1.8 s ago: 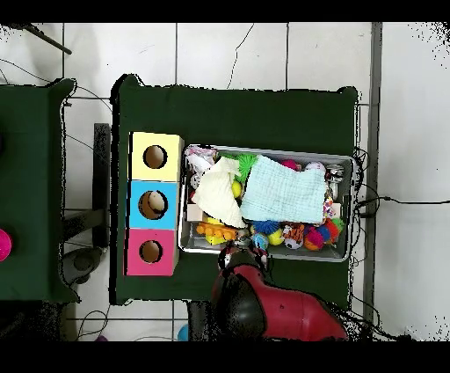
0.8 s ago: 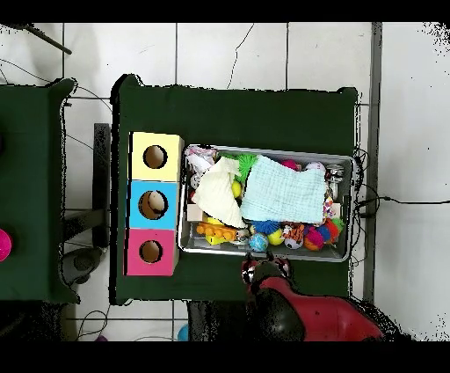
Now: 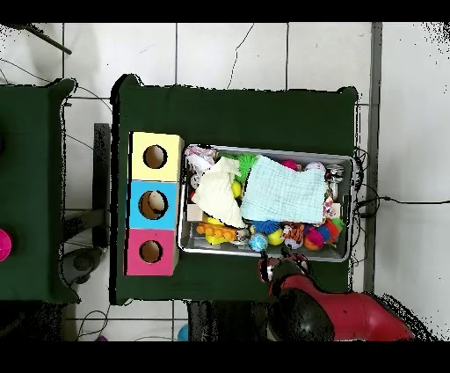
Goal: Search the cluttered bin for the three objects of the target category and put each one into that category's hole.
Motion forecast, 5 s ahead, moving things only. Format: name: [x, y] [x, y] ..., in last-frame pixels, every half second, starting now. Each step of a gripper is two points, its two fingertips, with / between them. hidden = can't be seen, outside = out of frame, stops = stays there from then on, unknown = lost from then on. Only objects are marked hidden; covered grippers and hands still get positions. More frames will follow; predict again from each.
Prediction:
gripper: [268, 250]/[282, 247] [260, 249]/[273, 244] [267, 243]/[280, 238] [278, 231]/[290, 226] [281, 232]/[292, 225] [290, 233]/[301, 226] [307, 237]/[318, 231] [306, 243]/[318, 238] [310, 243]/[322, 238] [307, 250]/[319, 246] [294, 251]/[306, 246]

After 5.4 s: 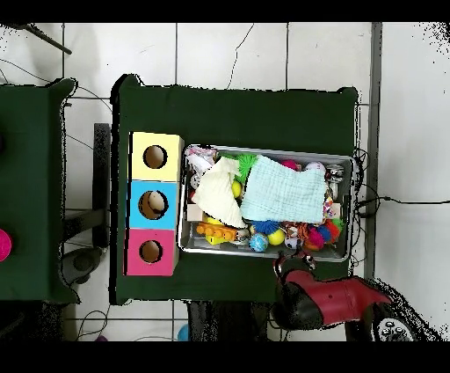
gripper: [285, 250]/[297, 245] [280, 248]/[293, 243] [281, 248]/[293, 243] [283, 248]/[295, 244] [281, 246]/[293, 241] [272, 241]/[284, 235] [278, 238]/[290, 232] [293, 236]/[305, 231] [294, 234]/[307, 229] [291, 233]/[303, 228] [289, 235]/[302, 229]

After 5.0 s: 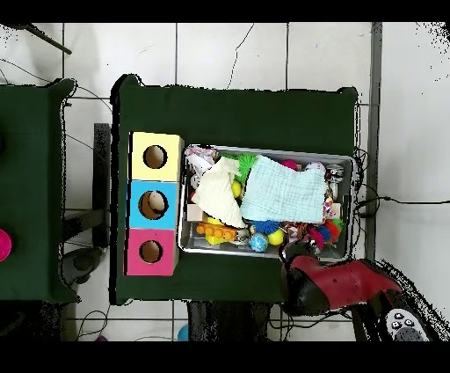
orange striped tiger plush: [298, 232] [298, 232] [298, 232] [297, 232] [296, 231] [297, 231] [299, 230] [307, 227] [311, 228] [306, 228] [286, 230]
gripper: [289, 235]/[301, 229] [289, 237]/[301, 231] [292, 238]/[304, 232] [289, 239]/[301, 232] [285, 233]/[296, 227] [291, 228]/[293, 227] [295, 228]/[295, 228] [301, 223]/[301, 223] [309, 223]/[309, 223] [302, 224]/[302, 224] [282, 226]/[282, 226]

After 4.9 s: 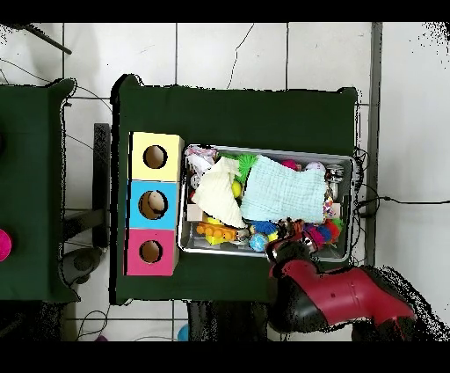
orange striped tiger plush: [290, 229] [267, 235] [241, 244] [218, 259] [197, 274] [178, 284] [162, 287] [157, 287] [152, 297] [144, 309] [143, 313]
gripper: [287, 225]/[287, 225] [264, 230]/[264, 230] [238, 238]/[238, 238] [217, 251]/[217, 251] [193, 270]/[193, 270] [173, 280]/[173, 280] [158, 283]/[158, 283] [153, 282]/[153, 282] [149, 294]/[149, 294] [140, 302]/[140, 302] [140, 308]/[140, 308]

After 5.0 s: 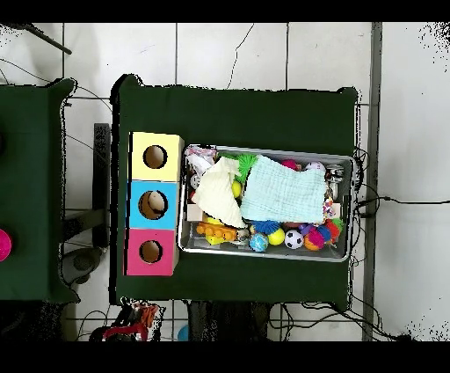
orange striped tiger plush: [143, 313] [143, 313] [139, 306] [136, 299] [135, 293] [140, 288] [143, 285] [139, 282] [135, 275] [141, 267] [146, 258]
gripper: [139, 308]/[139, 308] [139, 309]/[139, 309] [137, 301]/[137, 301] [132, 294]/[132, 294] [128, 287]/[128, 287] [135, 282]/[135, 282] [140, 278]/[140, 278] [134, 276]/[134, 276] [130, 269]/[130, 269] [137, 263]/[137, 263] [141, 253]/[141, 253]

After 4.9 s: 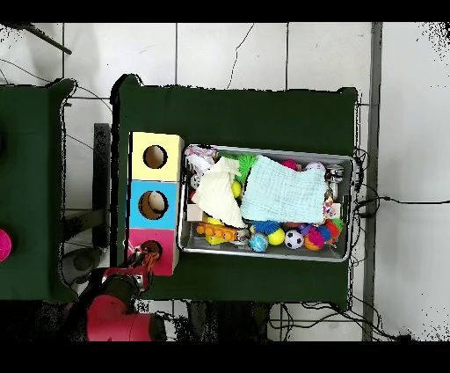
gripper: [141, 253]/[141, 253] [144, 251]/[144, 251] [146, 249]/[146, 249] [146, 248]/[146, 248] [147, 248]/[147, 248] [144, 247]/[150, 247] [140, 248]/[154, 246] [139, 247]/[152, 245] [132, 246]/[146, 245] [132, 245]/[147, 244] [139, 253]/[153, 251]

